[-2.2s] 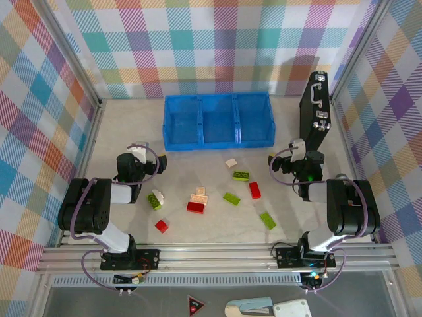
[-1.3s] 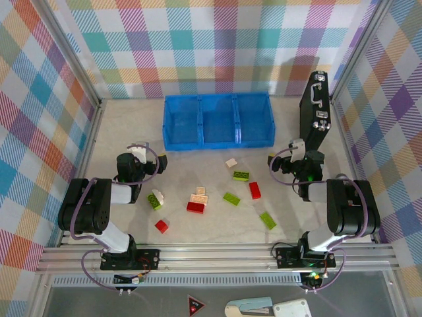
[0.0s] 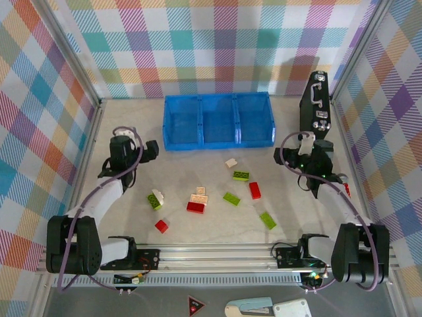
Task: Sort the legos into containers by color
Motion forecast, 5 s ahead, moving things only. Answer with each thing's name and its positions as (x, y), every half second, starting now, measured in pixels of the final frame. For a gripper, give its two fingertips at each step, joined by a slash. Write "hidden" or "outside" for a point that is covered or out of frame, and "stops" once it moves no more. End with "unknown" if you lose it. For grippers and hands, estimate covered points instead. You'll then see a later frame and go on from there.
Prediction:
red rectangular lego brick: (255, 190) (255, 190) (255, 190) (255, 190) (255, 190) (255, 190) (254, 183) (255, 163) (256, 139) (254, 126) (253, 129)
robot's left gripper: (130, 148)/(153, 144) (123, 154)/(146, 145) (122, 159)/(147, 153) (120, 160)/(145, 154) stops
robot's right gripper: (277, 150)/(295, 150) (272, 162)/(287, 165) (259, 176)/(271, 177) (249, 186)/(261, 185) (249, 191)/(260, 189) (250, 190)/(257, 189) (250, 185)/(257, 184) (252, 161)/(258, 160) (254, 134)/(260, 134) (251, 126)/(256, 126) (250, 130)/(255, 130)

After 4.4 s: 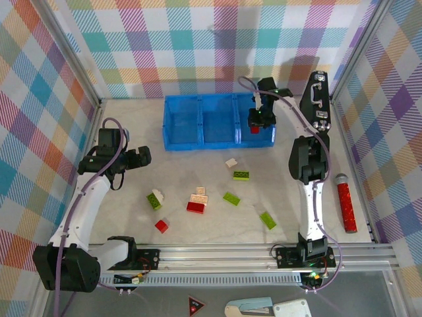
red rectangular lego brick: (255, 125) (253, 128) (252, 131) (251, 133) hidden hidden (251, 135) stops
robot's left gripper: (120, 160)/(145, 155) (120, 161)/(145, 156) (120, 162)/(145, 157) (120, 162)/(145, 157) (122, 162)/(146, 157) (133, 167)/(153, 162) (146, 185)/(161, 181) (151, 195)/(161, 191) (154, 195)/(164, 191) (158, 196)/(166, 193) (161, 196)/(168, 194)
robot's right gripper: (252, 126)/(257, 126) (250, 129)/(255, 129) (249, 135)/(254, 135) (248, 133)/(256, 133) (249, 134)/(257, 134) (250, 154)/(259, 154) (256, 168)/(264, 168) (257, 172)/(265, 172) stops

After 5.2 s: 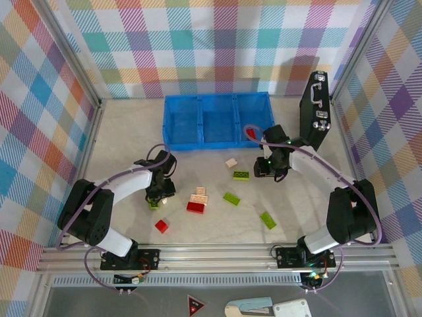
white curved lego brick: (164, 197) (166, 190) (169, 179) (173, 158) (176, 137) (179, 131) (180, 132) (182, 133) stops
robot's left gripper: (162, 197)/(169, 195) (164, 196)/(169, 194) (168, 179)/(173, 178) (172, 161)/(177, 160) (172, 137)/(177, 136) (176, 127)/(181, 126) (180, 137)/(184, 137) (181, 138)/(186, 138) (177, 130)/(184, 129) (165, 136)/(175, 135) (150, 157)/(160, 157)
robot's right gripper: (258, 174)/(266, 174) (259, 173)/(267, 173) (261, 175)/(269, 174) (262, 175)/(270, 175) (266, 176)/(274, 176) (270, 179)/(278, 178) (270, 180)/(278, 179) (270, 180)/(278, 179) (270, 181)/(279, 180) (263, 185)/(273, 184) (262, 196)/(272, 195)

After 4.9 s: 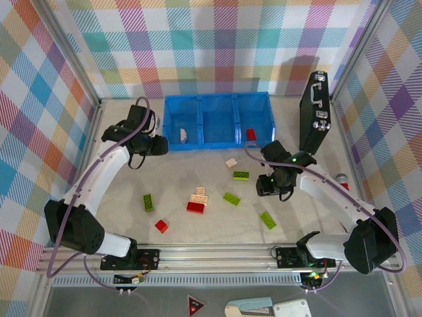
lime green lego brick: (241, 176) hidden hidden hidden (241, 176) (241, 176) (239, 176) (239, 175) (237, 169) (229, 156) (225, 147)
robot's left gripper: (153, 148)/(163, 148) (150, 159)/(161, 159) stops
robot's right gripper: (261, 192)/(271, 190) (262, 201)/(271, 201) (253, 200)/(265, 200) (237, 180)/(250, 181) (232, 173)/(251, 174) (231, 175)/(249, 175) (232, 174)/(247, 175) (232, 174)/(246, 175) (231, 171)/(245, 171) (223, 155)/(237, 156) (215, 142)/(229, 142)

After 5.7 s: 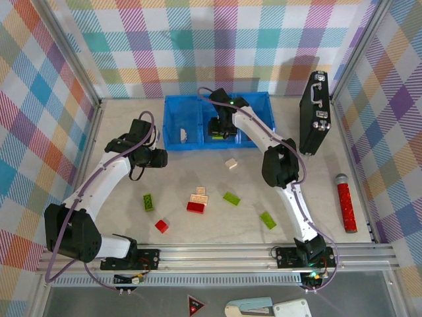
lime green lego brick: (148, 203) (148, 203) (148, 203) (148, 203) (148, 203) (148, 203) (148, 203) (149, 203) (151, 202) (152, 201) (158, 193)
robot's left gripper: (150, 159)/(162, 160) (150, 160)/(162, 161) (150, 161)/(162, 161) (150, 161)/(162, 161) (149, 162)/(162, 162) (152, 171)/(165, 171) (146, 193)/(158, 191) (140, 200)/(154, 196) (146, 202)/(156, 199) (148, 202)/(155, 199) (156, 192)/(162, 191)
robot's right gripper: (213, 134)/(226, 134) (211, 135)/(223, 135) (210, 133)/(223, 133) (210, 125)/(226, 125) (213, 133)/(230, 132) (225, 151)/(242, 150) (231, 165)/(248, 164) (233, 166)/(250, 165) (233, 166)/(250, 165) (233, 165)/(250, 165) (237, 168)/(254, 168)

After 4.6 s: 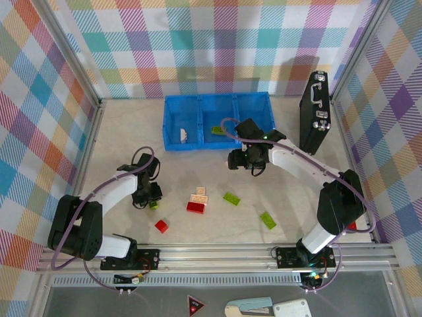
lime green lego brick: (152, 201) (160, 191) (185, 168) (208, 151) (216, 137) (222, 129) stops
robot's left gripper: (148, 202)/(155, 199) (156, 192)/(162, 190) (182, 168)/(188, 167) (205, 153)/(211, 153) (213, 136)/(219, 136) (214, 125)/(220, 125) (213, 133)/(218, 133) (211, 134)/(218, 135) (209, 129)/(217, 130) (209, 126)/(216, 126) (202, 131)/(210, 131)
robot's right gripper: (233, 165)/(250, 165) (237, 168)/(254, 168) (245, 177)/(262, 177) (253, 188)/(270, 188) (258, 193)/(275, 193) (259, 193)/(277, 193) (259, 194)/(277, 194) (260, 196)/(278, 195) (260, 195)/(279, 195) (262, 195)/(280, 195) (259, 198)/(277, 198)

